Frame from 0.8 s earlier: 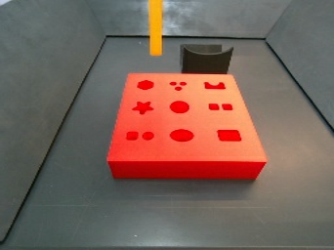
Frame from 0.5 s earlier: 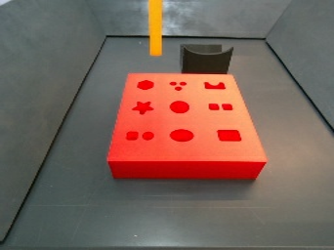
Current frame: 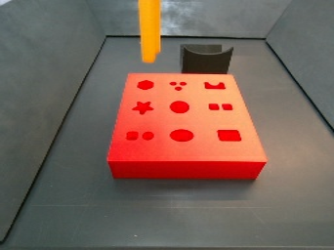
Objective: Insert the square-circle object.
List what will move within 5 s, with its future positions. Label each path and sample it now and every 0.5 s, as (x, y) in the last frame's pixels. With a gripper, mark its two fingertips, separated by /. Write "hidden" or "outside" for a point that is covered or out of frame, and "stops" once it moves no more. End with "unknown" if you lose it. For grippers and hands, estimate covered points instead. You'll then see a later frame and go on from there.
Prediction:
orange two-pronged peg: (150, 13) (147, 22) (145, 28) (144, 34) (149, 42) (149, 58) (144, 73) (144, 77) (143, 76) (141, 81) (137, 87)
gripper: outside outside (152, 0)/outside (146, 2)/outside (155, 17)/(158, 8) (144, 40)/(148, 27) (138, 58)/(145, 42) (139, 58)/(147, 45) (141, 58)/(146, 44) (136, 68)/(138, 53) (134, 71)/(136, 56)

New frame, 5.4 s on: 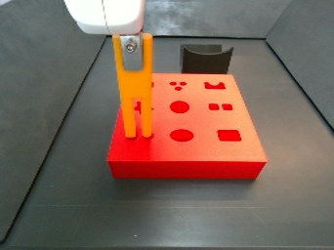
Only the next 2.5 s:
orange two-pronged peg: (135, 87) (135, 90) (138, 90) (138, 100) (136, 108) (136, 113)
gripper: (132, 71)/(135, 56) (131, 76)/(134, 60) (136, 75)/(139, 60) (134, 84)/(138, 69) (133, 101)/(138, 85) (131, 107)/(137, 91)

